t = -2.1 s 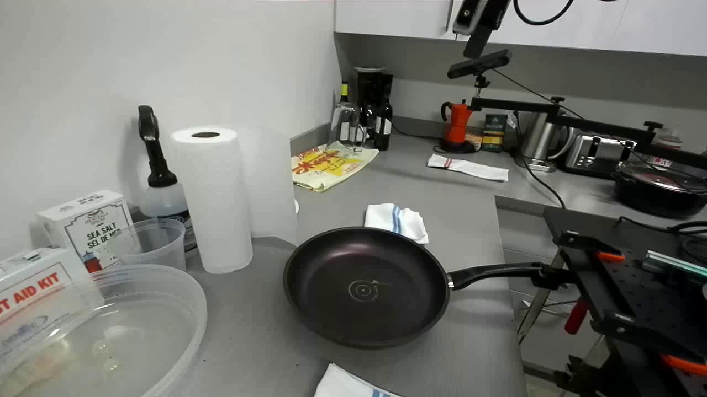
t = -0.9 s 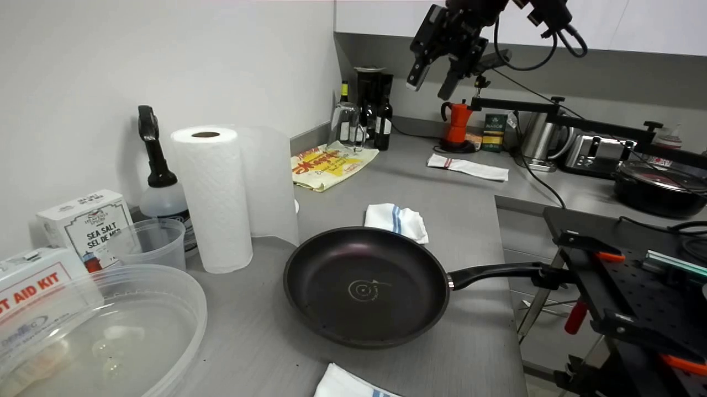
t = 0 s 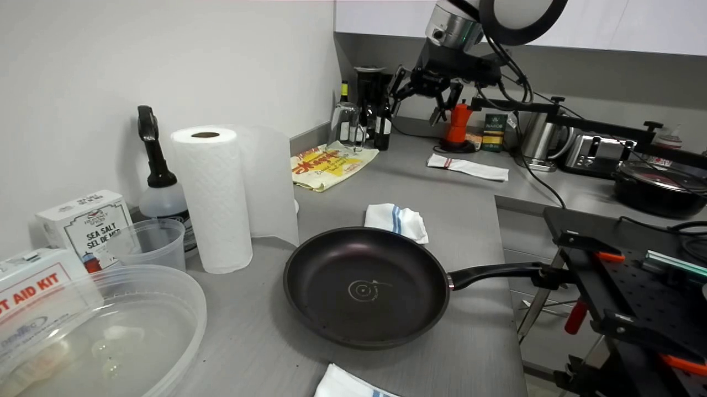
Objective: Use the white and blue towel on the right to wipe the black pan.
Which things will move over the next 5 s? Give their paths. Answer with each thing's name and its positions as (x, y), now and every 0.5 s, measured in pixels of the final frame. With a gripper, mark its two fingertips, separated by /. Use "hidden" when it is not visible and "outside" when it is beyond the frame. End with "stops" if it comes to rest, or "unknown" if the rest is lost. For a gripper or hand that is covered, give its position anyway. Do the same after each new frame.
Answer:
gripper: (428, 123)/(393, 116) (418, 141)/(383, 136) (427, 148)/(395, 147) (434, 161)/(403, 162) (440, 180)/(409, 183) (436, 195)/(405, 200) (418, 204)/(388, 209) (412, 205)/(383, 210) (411, 206)/(382, 211) (393, 184)/(363, 185) (401, 172)/(371, 173)

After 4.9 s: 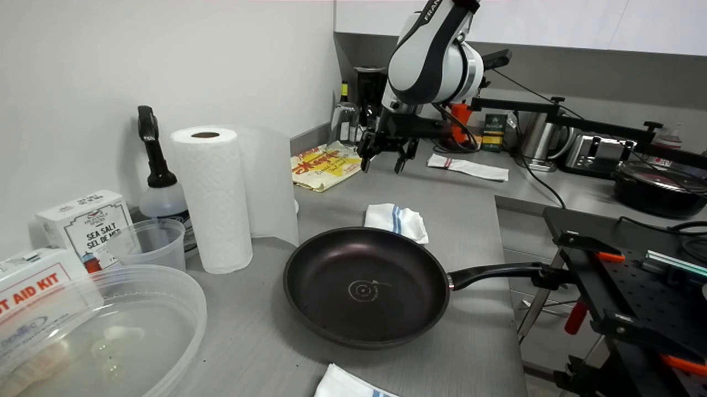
gripper: (395, 172)/(365, 172) (413, 175)/(383, 176) (415, 176)/(385, 177) (419, 185)/(389, 187) (421, 200)/(391, 203) (421, 209)/(391, 212) (418, 217)/(388, 220) (416, 223)/(387, 226) (410, 227)/(386, 229) (398, 227)/(391, 228) (398, 227)/(391, 228)

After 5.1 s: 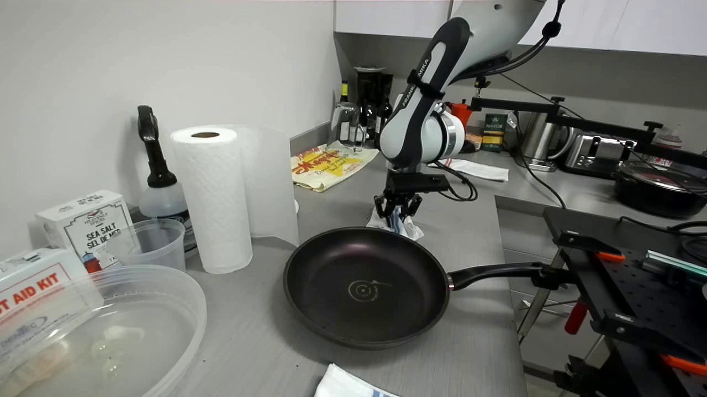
white towel with blue stripes: (394, 223) (394, 223) (393, 223) (392, 223) (390, 223) (388, 223) (388, 223) (380, 215) (370, 200) (367, 190) (382, 208)
gripper: (398, 227)/(391, 228) (397, 227)/(391, 228) (397, 227)/(390, 228) (394, 228)/(388, 228) (394, 228)/(387, 228) (392, 227)/(385, 227) (391, 227)/(386, 227) (387, 221)/(383, 221) (373, 196)/(369, 196) (369, 183)/(364, 183) (385, 202)/(380, 202)

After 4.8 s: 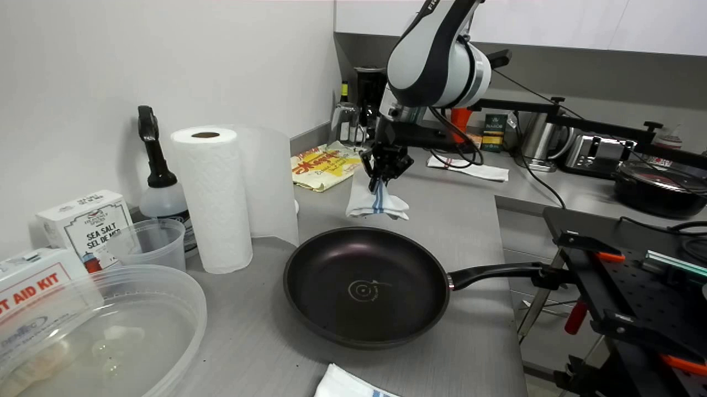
white towel with blue stripes: (373, 197) (394, 224) (401, 241) (404, 247) (402, 249) (399, 249) (396, 250) (395, 259) (393, 272) (392, 285) (387, 301)
gripper: (377, 192)/(373, 192) (396, 219)/(391, 220) (405, 237)/(400, 238) (406, 245)/(401, 247) (405, 249)/(401, 251) (403, 250)/(399, 253) (401, 251)/(397, 253) (399, 256)/(395, 259) (399, 268)/(394, 271) (393, 288)/(387, 291) (389, 305)/(383, 307)

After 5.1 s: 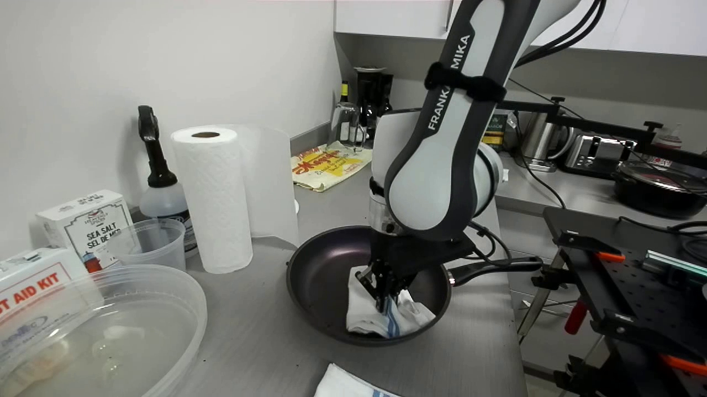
white towel with blue stripes: (386, 305) (384, 315) (367, 313) (349, 310) (334, 298) (344, 227) (357, 175) (379, 180) (385, 200) (387, 211) (385, 211)
gripper: (388, 309)/(383, 311) (389, 325)/(383, 327) (384, 331)/(377, 333) (361, 322)/(354, 324) (336, 301)/(329, 302) (335, 210)/(329, 211) (360, 167)/(355, 168) (382, 175)/(377, 175) (389, 195)/(385, 195) (391, 206)/(387, 207) (393, 208)/(382, 208)

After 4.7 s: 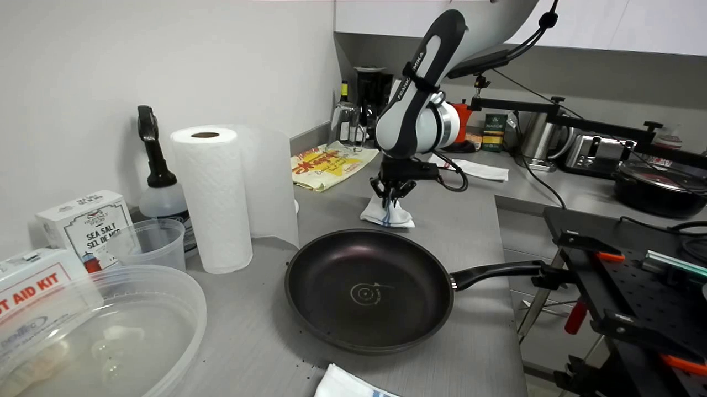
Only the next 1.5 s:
gripper: (391, 208)/(386, 208) (396, 207)/(379, 207) (398, 192)/(370, 194) (404, 164)/(378, 167)

